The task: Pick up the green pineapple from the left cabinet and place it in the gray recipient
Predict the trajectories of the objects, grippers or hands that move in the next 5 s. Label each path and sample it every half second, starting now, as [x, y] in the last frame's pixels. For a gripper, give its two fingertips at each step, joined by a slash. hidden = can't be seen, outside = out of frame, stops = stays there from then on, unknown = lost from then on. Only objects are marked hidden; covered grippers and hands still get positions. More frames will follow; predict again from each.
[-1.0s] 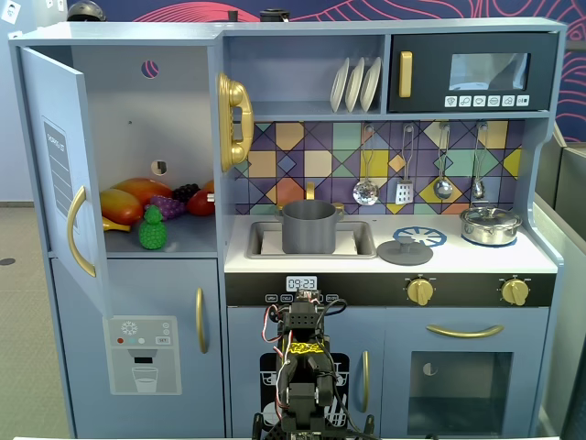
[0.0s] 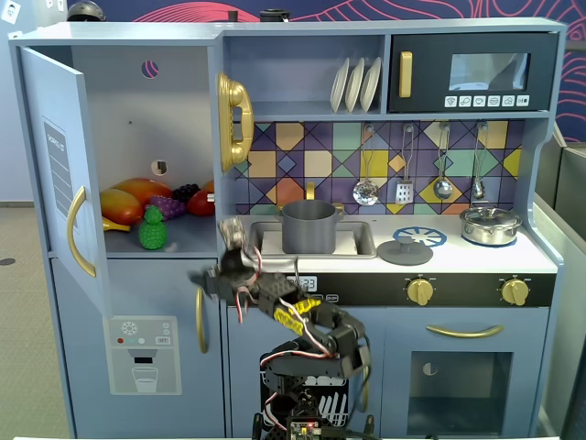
green toy pineapple: [152, 229] [152, 229] [152, 229] [152, 229] [152, 229] [152, 228] [152, 225] [241, 184] [312, 170] hidden [301, 221]
black robot gripper: [189, 275]/[202, 271] [147, 254]/[186, 239] [136, 242]/[175, 227] [129, 237]/[168, 225] [128, 236]/[159, 226] [130, 233]/[153, 225] [133, 234]/[157, 225] [228, 196]/[251, 188] [298, 174]/[323, 173] [288, 185]/[322, 185] [286, 224]/[315, 222]

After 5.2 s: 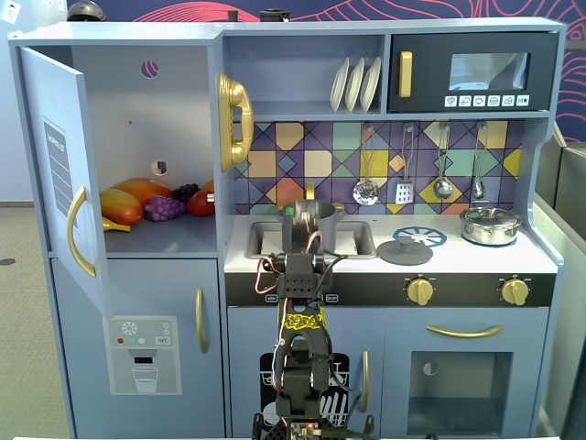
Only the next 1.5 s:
green toy pineapple: [301, 221] [309, 230] stops
black robot gripper: [287, 242]/[311, 240] [300, 303]/[307, 303] stops

